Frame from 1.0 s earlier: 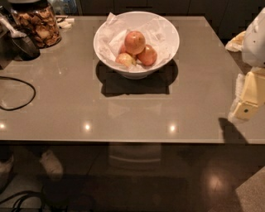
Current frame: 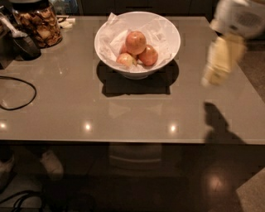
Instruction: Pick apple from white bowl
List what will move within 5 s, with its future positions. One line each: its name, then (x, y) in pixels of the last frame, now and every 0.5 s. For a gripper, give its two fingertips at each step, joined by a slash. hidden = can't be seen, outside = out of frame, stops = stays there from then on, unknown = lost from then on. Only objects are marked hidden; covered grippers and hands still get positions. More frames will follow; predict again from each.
robot gripper: (207, 85)/(209, 62) (190, 70)/(192, 48) (173, 56)/(175, 35) (157, 44)/(158, 24) (142, 38)/(143, 18) (135, 34)/(136, 15) (132, 31)/(134, 13) (133, 34)/(134, 16) (133, 39)/(135, 21) (132, 45)/(134, 25) (130, 50)/(133, 30)

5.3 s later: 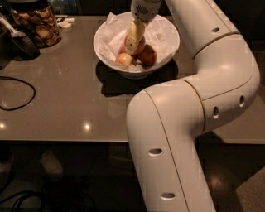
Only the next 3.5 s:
red apple: (135, 43) (135, 43) (135, 43) (135, 43) (135, 43) (137, 34) (138, 25) (140, 19)
robot gripper: (129, 54)/(132, 33) (128, 62)/(133, 39) (128, 65)/(134, 42) (130, 61)/(135, 41) (133, 56)/(136, 40) (135, 49)/(138, 32) (137, 42)/(140, 24) (139, 37)/(141, 19)

